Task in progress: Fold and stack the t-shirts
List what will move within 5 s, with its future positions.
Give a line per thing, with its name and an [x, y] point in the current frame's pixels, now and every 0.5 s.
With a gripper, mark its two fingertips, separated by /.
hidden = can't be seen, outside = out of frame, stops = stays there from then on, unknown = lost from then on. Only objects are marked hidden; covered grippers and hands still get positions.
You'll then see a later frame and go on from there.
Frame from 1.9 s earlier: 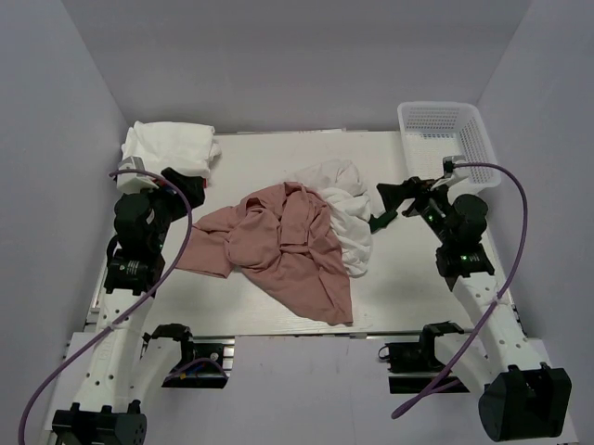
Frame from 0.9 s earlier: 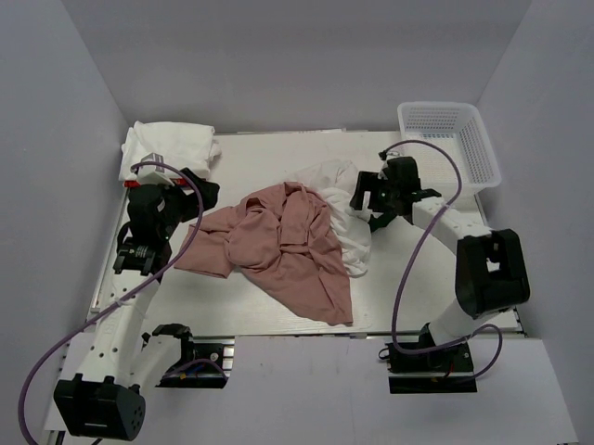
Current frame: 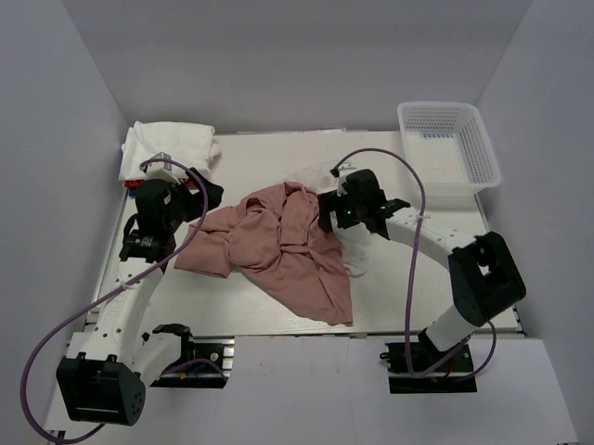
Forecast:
dusty pink t-shirt: [278, 248] [284, 232] [368, 156] [447, 108] [464, 113] [435, 136] [430, 140] stops
plain white crumpled t-shirt: [347, 227] [349, 213] [447, 106] [536, 44] [544, 50] [477, 138] [461, 159] stops
white Charlie Brown t-shirt with green sleeves: [331, 198] [331, 198] [331, 198] [331, 198] [331, 198] [331, 198] [331, 198] [331, 198] [331, 198] [327, 196] [318, 200]
robot's left gripper: [196, 200]/[221, 188] [195, 198]/[220, 187] [193, 195]/[218, 185] [192, 198]/[218, 187] [194, 199]/[220, 188] [198, 187]/[224, 177] [221, 177]/[244, 169] [263, 189]/[285, 185] [276, 196]/[282, 196] [270, 185]/[270, 185] [192, 116]/[192, 116]
robot's right gripper: [320, 222]/[344, 214] [330, 179]/[332, 178] [426, 12]/[429, 13] outside [532, 10]/[536, 10] [464, 127]/[466, 128] [443, 136]/[467, 149] [384, 158]/[409, 162] [355, 207]/[378, 203] [373, 199]/[373, 199] [446, 144]/[446, 144]

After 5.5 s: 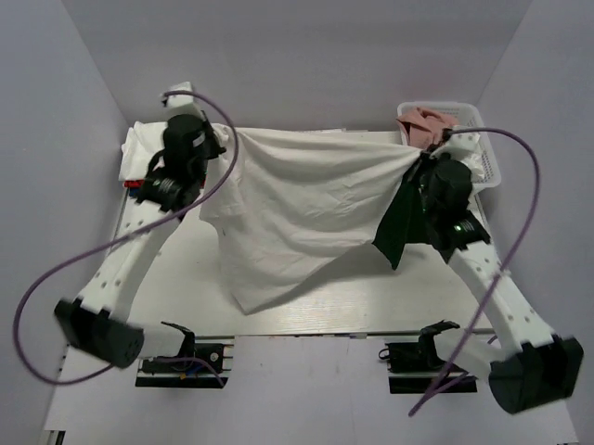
white Charlie Brown t-shirt with green sleeves: [306, 206] [316, 212] [316, 212] [316, 212] [319, 206] [322, 200] [322, 190] [333, 193] [343, 230] [327, 252] [311, 273]
robot's left gripper: [211, 131]/[211, 131] [213, 171]/[241, 166] [222, 233]/[249, 224] [234, 297]/[259, 286] [246, 278]/[246, 278] [252, 211]/[252, 211] [243, 193]/[243, 193] [192, 130]/[192, 130] [107, 175]/[107, 175] [213, 131]/[213, 131] [210, 190]/[236, 177]
robot's right gripper: [422, 155]/[422, 155] [377, 175]/[406, 178] [386, 210]/[413, 219] [405, 229]/[431, 243] [399, 250]/[425, 263] [396, 246]/[405, 250] [418, 193]/[418, 193] [500, 120]/[500, 120] outside [429, 97]/[429, 97] [358, 154]/[384, 154]

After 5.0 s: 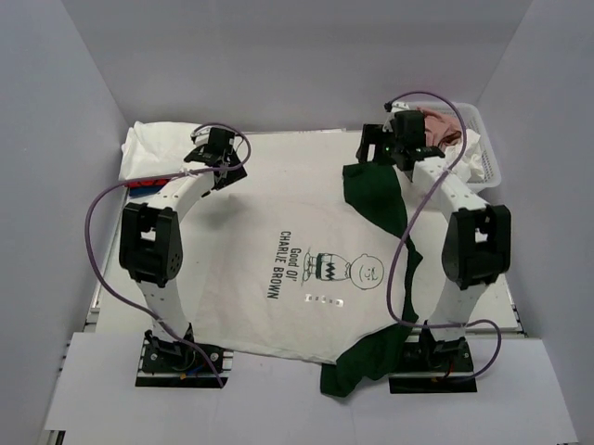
white Charlie Brown t-shirt with green sleeves: [311, 273] [309, 270] [307, 266] [304, 237] [303, 227] stops
robot's left gripper: [210, 190]/[236, 177] [235, 207]/[261, 200] [235, 219]/[261, 213] [224, 189]/[248, 180] [225, 193]/[251, 185] [224, 249]/[248, 237] [223, 248]/[246, 236] [212, 250]/[237, 237] [217, 246]/[242, 234] [220, 228]/[245, 216] [221, 238]/[245, 226]
robot's right gripper: [358, 154]/[384, 154] [366, 189]/[393, 195] [367, 238]/[393, 243] [350, 186]/[375, 187] [346, 181]/[373, 181] [386, 262]/[413, 273] [395, 267]/[396, 268] [420, 248]/[420, 248] [382, 245]/[412, 248] [331, 324]/[356, 315] [348, 293]/[348, 293]

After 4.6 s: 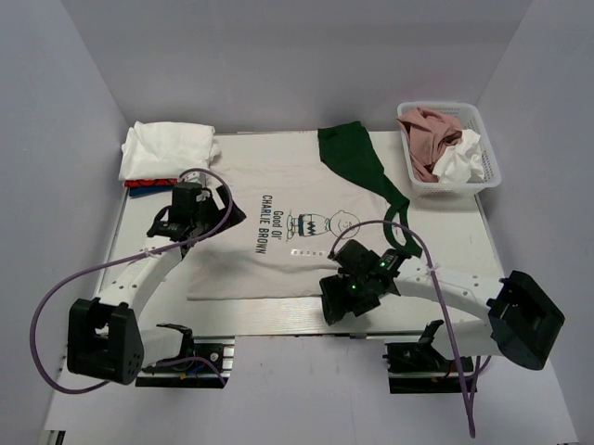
white Charlie Brown t-shirt with green sleeves: [301, 227] [300, 224] [299, 216] [299, 214] [300, 215] [302, 220] [303, 230] [303, 230] [300, 236] [299, 236] [308, 217]
robot's left gripper: [220, 227]/[245, 215] [221, 238]/[245, 226] [219, 244]/[244, 231] [218, 247]/[243, 234] [217, 258]/[241, 243] [215, 263]/[239, 248] [212, 258]/[237, 242] [211, 269]/[235, 252] [190, 286]/[211, 266] [205, 230]/[231, 216] [227, 187]/[251, 178]
robot's right gripper: [328, 321]/[353, 313] [351, 286]/[351, 286] [335, 236]/[343, 230] [336, 258]/[362, 245] [340, 243]/[341, 242] [368, 296]/[368, 296] [360, 317]/[389, 307] [335, 248]/[364, 244] [345, 229]/[372, 232] [351, 227]/[377, 229] [361, 197]/[386, 203]

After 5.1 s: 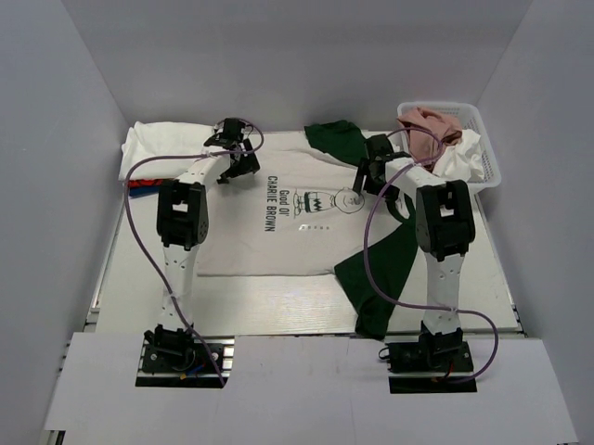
white Charlie Brown t-shirt with green sleeves: [309, 214] [309, 209] [309, 209] [309, 209] [309, 209] [309, 209] [309, 214] [309, 224] [309, 216] [308, 203] [308, 194]
robot's left gripper: [228, 182]/[252, 173] [233, 181]/[257, 174] [215, 233]/[241, 221] [206, 251]/[230, 235] [195, 263]/[219, 244] [198, 268]/[210, 255] [205, 259]/[205, 259] [201, 287]/[201, 287] [203, 248]/[203, 248] [202, 220]/[202, 220] [202, 206]/[202, 206]
robot's right gripper: [362, 194]/[387, 200] [346, 190]/[372, 190] [355, 265]/[381, 265] [315, 300]/[334, 292] [334, 282]/[361, 277] [360, 312]/[389, 310] [373, 325]/[373, 325] [375, 331]/[375, 331] [368, 255]/[368, 255] [376, 199]/[376, 199] [370, 165]/[370, 165]

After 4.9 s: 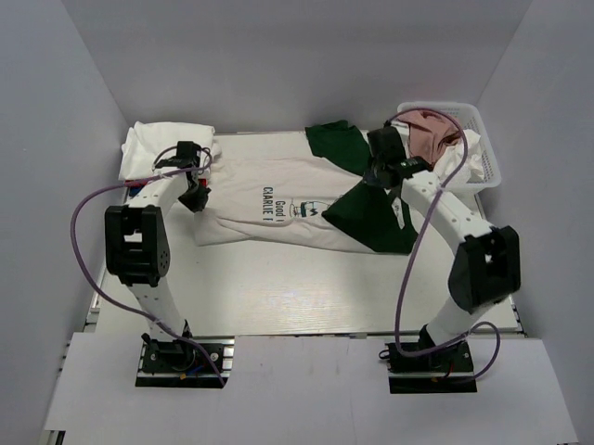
white Charlie Brown t-shirt with green sleeves: [308, 196] [308, 190] [308, 189] [308, 189] [308, 214] [307, 238] stops
robot's left gripper: [200, 209]/[200, 209] [195, 210]/[214, 192] [197, 212]/[220, 195] [211, 229]/[235, 215] [204, 253]/[228, 238] [198, 273]/[223, 254] [188, 232]/[213, 213] [184, 232]/[210, 213] [182, 229]/[208, 210] [188, 235]/[213, 217] [187, 235]/[211, 218]
robot's right gripper: [373, 177]/[373, 177] [352, 155]/[371, 157] [349, 190]/[374, 191] [361, 220]/[384, 225] [369, 247]/[392, 254] [373, 263]/[398, 271] [343, 246]/[366, 250] [309, 217]/[331, 220] [306, 202]/[329, 201] [311, 225]/[334, 226] [304, 196]/[327, 197]

